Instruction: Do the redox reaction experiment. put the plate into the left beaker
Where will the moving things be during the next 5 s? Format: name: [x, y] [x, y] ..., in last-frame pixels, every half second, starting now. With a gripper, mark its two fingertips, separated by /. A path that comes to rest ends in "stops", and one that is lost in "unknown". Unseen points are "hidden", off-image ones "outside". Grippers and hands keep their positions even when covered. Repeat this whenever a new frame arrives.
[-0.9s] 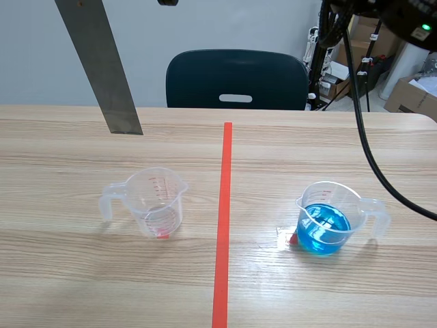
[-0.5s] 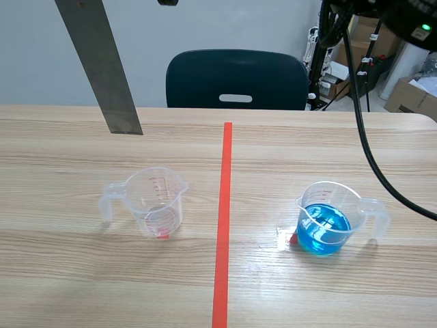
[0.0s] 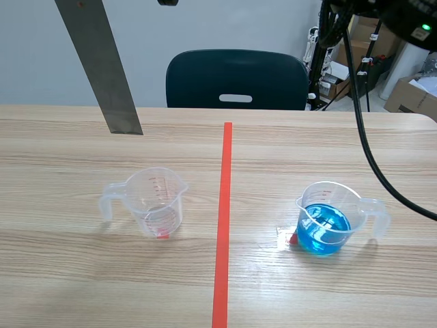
metal plate with red clip: [100, 59] [109, 87] [133, 109] [138, 129] [144, 149] [146, 166] [146, 179] [148, 187] [152, 182] [156, 178] [156, 178]
robot's right gripper: outside outside [95, 12]/[96, 11] [116, 52]/[117, 51] [118, 81]/[119, 80] [121, 105]/[122, 104] [121, 124]/[122, 123] [125, 126]/[128, 122] [116, 138]/[137, 112] [104, 152]/[147, 101] [104, 153]/[147, 101]

